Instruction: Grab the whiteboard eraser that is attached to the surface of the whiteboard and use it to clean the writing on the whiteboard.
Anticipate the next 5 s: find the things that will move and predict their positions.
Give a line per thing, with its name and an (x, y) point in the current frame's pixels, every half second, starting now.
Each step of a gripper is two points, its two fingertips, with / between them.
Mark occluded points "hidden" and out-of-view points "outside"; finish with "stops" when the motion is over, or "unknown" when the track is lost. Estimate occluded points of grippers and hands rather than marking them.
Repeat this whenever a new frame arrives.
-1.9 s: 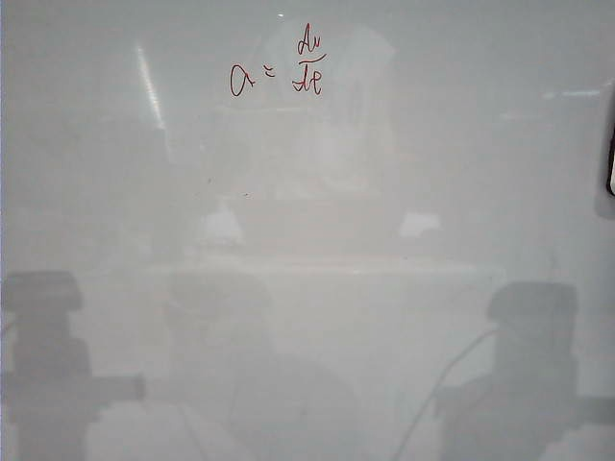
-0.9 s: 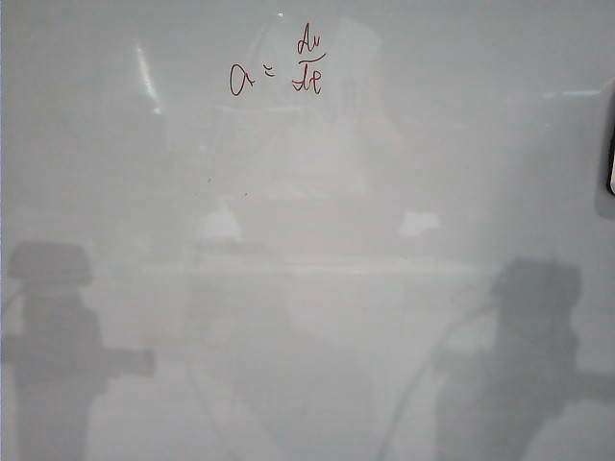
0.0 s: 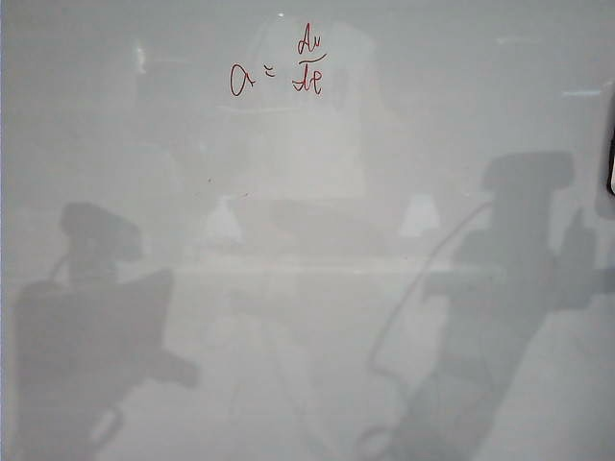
white whiteboard eraser with black felt: (613, 144) (613, 144) (613, 144) (612, 142) (610, 139) (595, 83) (549, 32) (436, 27) (334, 26) (309, 50) (279, 31)
robot's right gripper: outside outside outside outside outside outside outside outside (322, 21)/outside (283, 80)/(313, 39) (257, 102)/(277, 56)

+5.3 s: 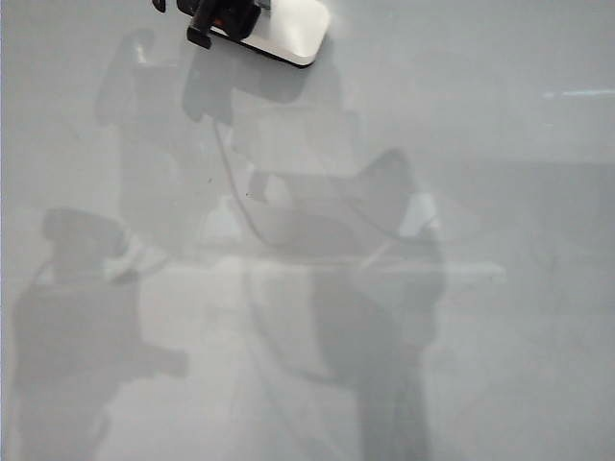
white whiteboard eraser with black felt: (263, 21) (406, 0) hidden hidden hidden (607, 79) stops
robot's right gripper: (243, 28)/outside outside outside outside outside outside outside (609, 47)/outside outside outside outside

